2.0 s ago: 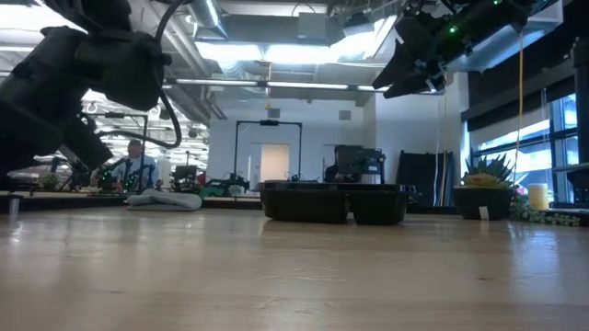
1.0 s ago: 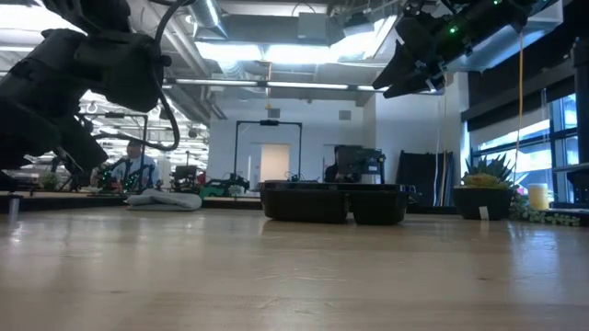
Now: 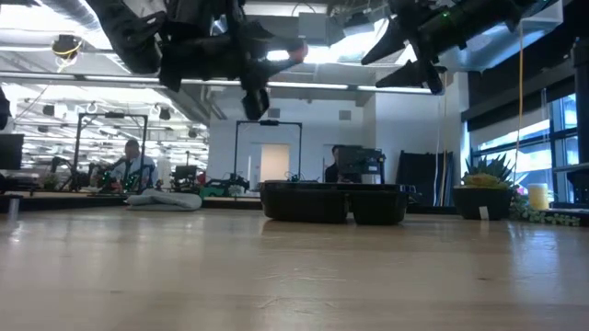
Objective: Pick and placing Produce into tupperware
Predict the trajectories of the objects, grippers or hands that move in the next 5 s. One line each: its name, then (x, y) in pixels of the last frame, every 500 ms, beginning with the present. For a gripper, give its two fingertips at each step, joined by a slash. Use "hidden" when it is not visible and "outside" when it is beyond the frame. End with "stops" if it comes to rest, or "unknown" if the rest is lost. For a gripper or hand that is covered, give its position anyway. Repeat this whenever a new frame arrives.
red produce piece: (296, 52) (298, 58) (299, 63) (301, 69) (301, 71) (301, 71) (302, 72) (326, 97) (355, 128) (379, 153) (378, 153)
robot's left gripper: (302, 58)/(300, 48) (307, 73)/(308, 69) (307, 74)/(308, 71) (307, 73)/(308, 70) (307, 75)/(308, 72) (307, 75)/(308, 72) (307, 75)/(308, 70) (302, 103)/(303, 84) (287, 124)/(288, 93) stops
robot's right gripper: (361, 65)/(374, 85) (356, 51)/(367, 81) (310, 46)/(320, 79) (291, 55)/(304, 87) (291, 56)/(302, 82) (295, 65)/(300, 76) (295, 64)/(300, 76) (301, 72)/(306, 83) (370, 150)/(374, 154) (374, 157)/(377, 160) (372, 156)/(377, 159)

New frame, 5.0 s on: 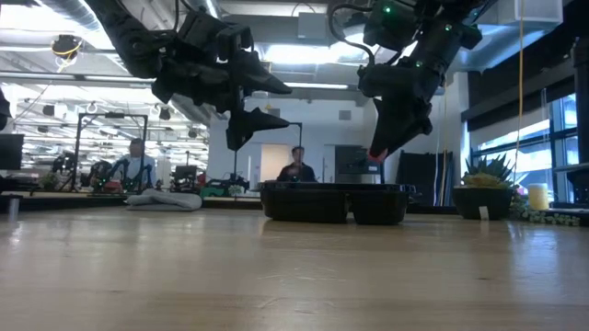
robot's left gripper: (288, 124)/(289, 94) (289, 123)/(289, 94) (207, 118)/(213, 108) outside outside outside outside outside outside outside outside
robot's right gripper: (372, 156)/(377, 159) (370, 154)/(379, 161) (368, 153)/(376, 160) (345, 137)/(354, 147) (341, 133)/(348, 142) (341, 134)/(348, 142) (339, 132)/(346, 140) (335, 127)/(342, 136) stops

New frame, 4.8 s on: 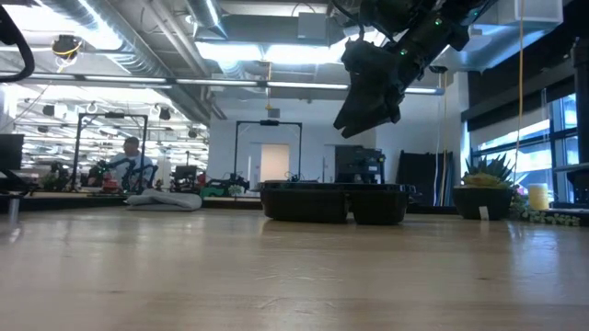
yellow lemon: hidden hidden hidden hidden hidden hidden hidden (214, 112) (277, 128) (297, 164) (298, 183)
robot's left gripper: outside outside outside outside outside outside outside (227, 143)/(245, 114) (281, 134)/(292, 112) (288, 188)/(303, 177) (291, 189)/(306, 177)
robot's right gripper: (335, 127)/(342, 136) (335, 127)/(342, 136) (335, 127)/(342, 136) (335, 127)/(342, 136) (335, 127)/(342, 136) (335, 127)/(342, 136) (332, 124)/(339, 134) (336, 126)/(345, 139) (358, 138)/(371, 147) stops

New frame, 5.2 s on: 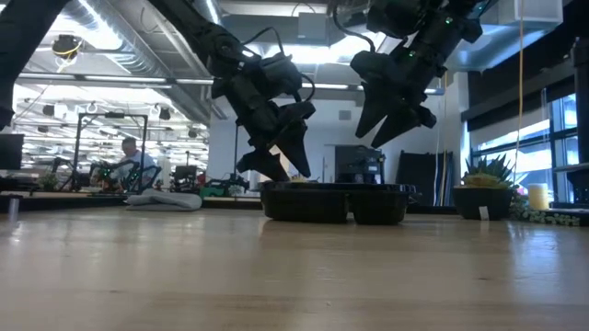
robot's left gripper: (291, 189)/(307, 177) (291, 158)/(303, 144) (252, 60)/(261, 48) (195, 59)/(201, 46) (168, 68)/(173, 53) (154, 77)/(160, 62) (155, 108)/(162, 96) (151, 114)/(161, 103) stops
robot's right gripper: (357, 137)/(371, 147) (358, 129)/(372, 139) (408, 74)/(419, 85) (430, 48)/(436, 61) (458, 45)/(460, 61) (462, 51)/(463, 67) (453, 62)/(454, 77) (452, 72)/(456, 85) (452, 78)/(458, 89) (449, 99)/(456, 109) (449, 99)/(456, 108)

